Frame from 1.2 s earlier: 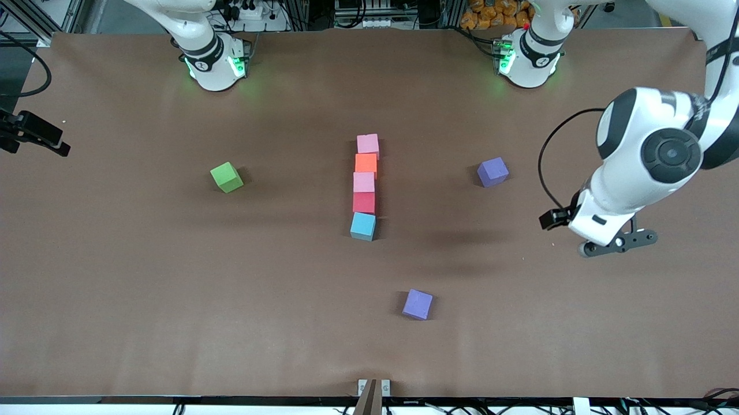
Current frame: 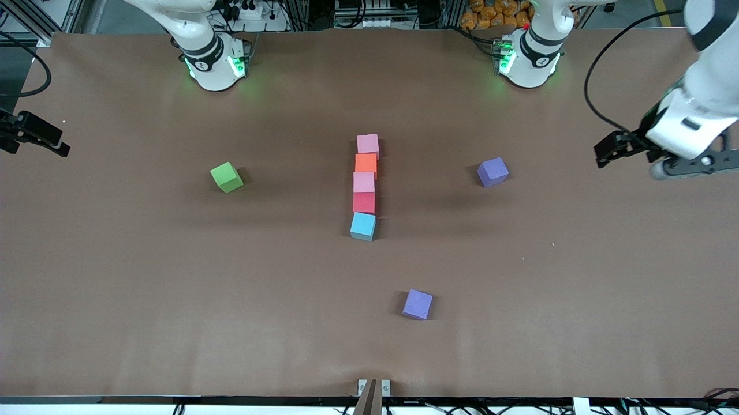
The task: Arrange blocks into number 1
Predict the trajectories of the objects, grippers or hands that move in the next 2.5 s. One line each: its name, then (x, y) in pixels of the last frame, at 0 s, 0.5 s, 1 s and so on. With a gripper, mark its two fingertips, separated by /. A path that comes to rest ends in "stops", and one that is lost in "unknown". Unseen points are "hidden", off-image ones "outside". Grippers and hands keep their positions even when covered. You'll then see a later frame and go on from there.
robot's left gripper: (600, 165)/(646, 159) (619, 142)/(670, 140) (625, 117)/(678, 117) stops

